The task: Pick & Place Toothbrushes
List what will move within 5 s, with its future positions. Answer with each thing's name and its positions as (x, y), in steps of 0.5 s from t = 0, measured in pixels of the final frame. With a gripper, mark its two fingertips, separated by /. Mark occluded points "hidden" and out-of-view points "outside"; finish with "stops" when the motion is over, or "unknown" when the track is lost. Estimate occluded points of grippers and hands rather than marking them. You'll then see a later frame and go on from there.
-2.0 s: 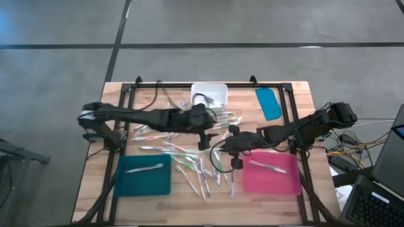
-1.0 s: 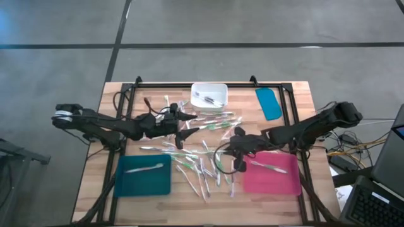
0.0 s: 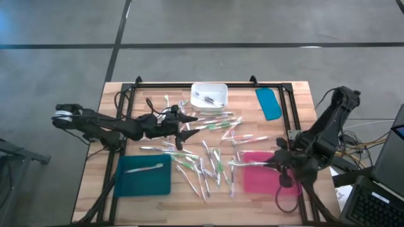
wrapped white toothbrush: (249, 164) (260, 166) (266, 169) stops
robot's right gripper: (265, 165)/(265, 164) (277, 167)/(277, 166) (281, 173)/(281, 172) (282, 177)/(282, 176) (280, 175)/(280, 175) (282, 175)/(282, 174) (281, 177)/(283, 172) (280, 177)/(282, 172) (274, 173)/(274, 170) (267, 151)/(267, 148) (259, 132)/(261, 128)

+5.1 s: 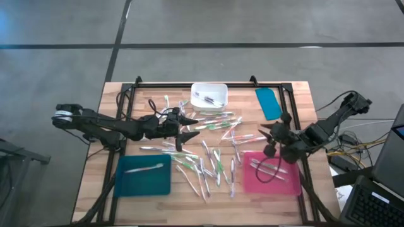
wrapped pale pink toothbrush: (188, 180) (188, 180) (188, 180) (188, 180) (188, 180) (188, 180) (188, 180) (188, 181) (191, 182) (197, 184) (206, 178)
robot's left gripper: (198, 122)/(200, 132) (199, 127)/(200, 137) (197, 143)/(197, 155) (197, 157)/(196, 169) (198, 169)/(197, 180) (196, 177)/(191, 187) (191, 176)/(186, 185) (190, 178)/(185, 184) (188, 180)/(187, 182) (189, 183)/(188, 184) (207, 182)/(207, 182)
robot's right gripper: (258, 129)/(261, 125) (248, 128)/(249, 124) stops

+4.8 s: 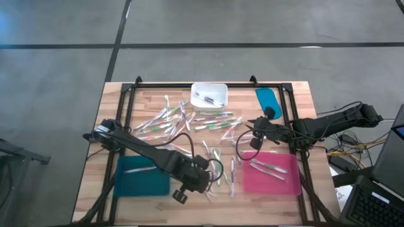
wrapped pale pink toothbrush: (201, 185) (214, 167) (221, 152) (221, 143) (220, 134) (221, 134) (222, 137) (222, 139) (230, 139) (242, 143) (234, 151)
robot's left gripper: (200, 186)/(200, 186) (216, 166)/(216, 167) (227, 148)/(227, 149) (226, 130)/(226, 131) (222, 129)/(222, 130) (222, 133)/(222, 133) (222, 134)/(222, 135) (222, 136)/(222, 137) (221, 136)/(220, 142) (219, 138)/(217, 145) (217, 143)/(215, 150)
robot's right gripper: (246, 125)/(248, 121) (245, 127)/(247, 123) (246, 130)/(247, 126) (240, 132)/(241, 129) (235, 137)/(236, 131) (229, 141)/(229, 134) (217, 143)/(217, 136) (217, 140)/(217, 139) (223, 138)/(223, 138) (246, 141)/(246, 140) (247, 152)/(247, 152)

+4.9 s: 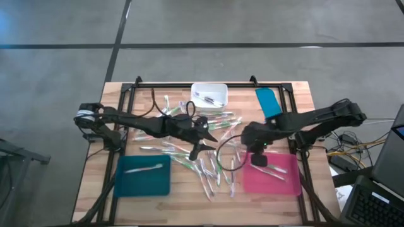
wrapped pale pink toothbrush: (236, 150) (224, 154) (218, 156) (217, 154) (217, 153) (217, 153) (205, 153) (189, 156) (172, 162) (158, 167) (150, 169)
robot's left gripper: (217, 142)/(216, 149) (215, 146)/(213, 153) (214, 148)/(212, 156) (213, 148)/(211, 155) (213, 151)/(212, 153) (212, 151)/(212, 152) (199, 147)/(199, 148) (174, 156)/(174, 157) (155, 162)/(155, 163) (145, 167)/(145, 168) (137, 168)/(136, 170)
robot's right gripper: (248, 152)/(248, 151) (242, 158)/(242, 158) (235, 159)/(235, 158) (232, 157)/(232, 156) (231, 155)/(231, 154) (232, 155)/(231, 154) (241, 154)/(241, 146) (255, 144)/(256, 134) (259, 145)/(261, 135) stops

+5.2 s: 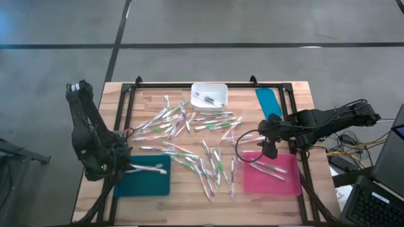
robot's left gripper: (135, 168)/(135, 169) (137, 172)/(137, 173) (133, 175)/(133, 176) (132, 174)/(133, 177) (132, 175)/(132, 177) (131, 176)/(132, 180) (149, 156)/(149, 158) (145, 128)/(147, 132) (147, 113)/(150, 115) (155, 111)/(157, 112) (170, 107)/(172, 108)
robot's right gripper: (258, 145)/(259, 135) (257, 145)/(259, 135) (257, 145)/(259, 135) (257, 145)/(258, 135) (257, 145)/(258, 135) (257, 145)/(258, 135) (256, 145)/(258, 135) (256, 144)/(257, 135) (250, 139)/(252, 128) (249, 133)/(251, 122) (249, 132)/(251, 123)

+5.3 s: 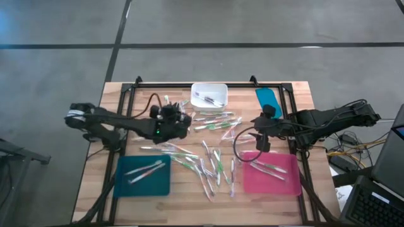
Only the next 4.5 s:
wrapped purple toothbrush: (184, 117) (184, 117) (184, 117) (184, 117) (184, 117) (185, 114) (186, 108) (204, 108) (214, 116) (223, 123)
robot's left gripper: (177, 102)/(179, 103) (179, 102)/(183, 103) (179, 107)/(185, 108) (183, 116)/(188, 117) (184, 118)/(189, 119) (186, 118)/(187, 118) (185, 111)/(186, 111) (204, 111)/(205, 111) (216, 118)/(216, 119) (228, 125)/(228, 126)
robot's right gripper: (249, 133)/(251, 122) (250, 136)/(252, 125) (249, 136)/(252, 125) (249, 136)/(251, 125) (249, 136)/(251, 125) (249, 137)/(251, 124) (249, 136)/(251, 125) (236, 141)/(237, 132) (232, 141)/(232, 130) (231, 140)/(232, 129)

